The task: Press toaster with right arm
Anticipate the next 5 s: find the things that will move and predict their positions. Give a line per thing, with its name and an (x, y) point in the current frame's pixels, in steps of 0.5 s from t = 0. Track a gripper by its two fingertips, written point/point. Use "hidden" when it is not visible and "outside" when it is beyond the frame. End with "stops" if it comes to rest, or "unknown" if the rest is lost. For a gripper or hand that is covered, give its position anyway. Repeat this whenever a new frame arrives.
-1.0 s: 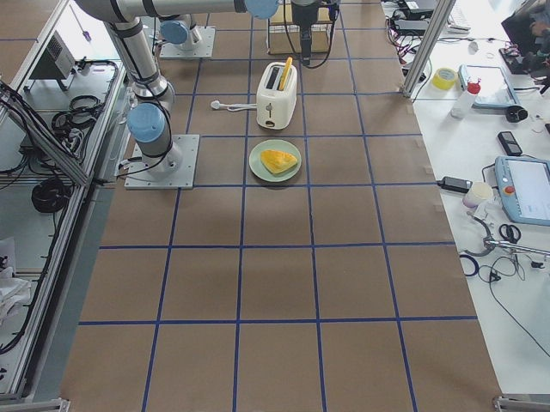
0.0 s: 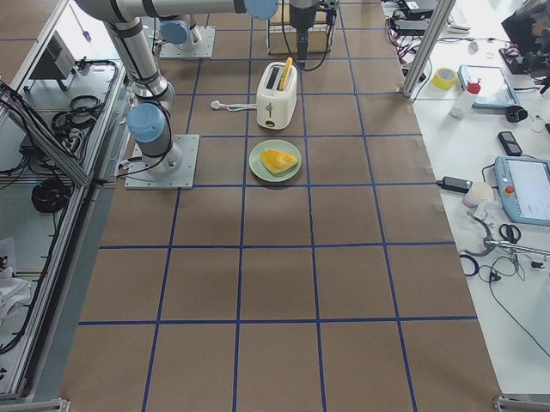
robot gripper: (301, 67)/(303, 67) (292, 75)/(294, 75) (280, 84)/(283, 84) (275, 93)/(277, 93) (271, 101)/(273, 101) (270, 103)/(273, 103) (269, 104)/(272, 104) (269, 107)/(272, 107) (269, 111)/(271, 111) (268, 115)/(271, 115) (268, 117)/(271, 117)

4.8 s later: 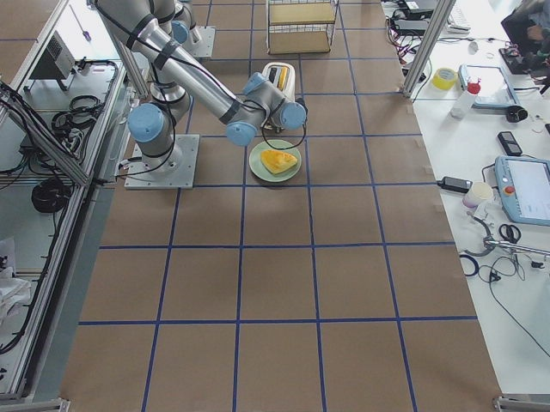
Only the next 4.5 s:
robot gripper: (268, 118)/(271, 118) (269, 115)/(271, 115) (270, 113)/(272, 113) (279, 103)/(281, 103) (291, 91)/(294, 91) (302, 79)/(304, 79) (306, 73)/(308, 73) (308, 71)/(311, 71) stops

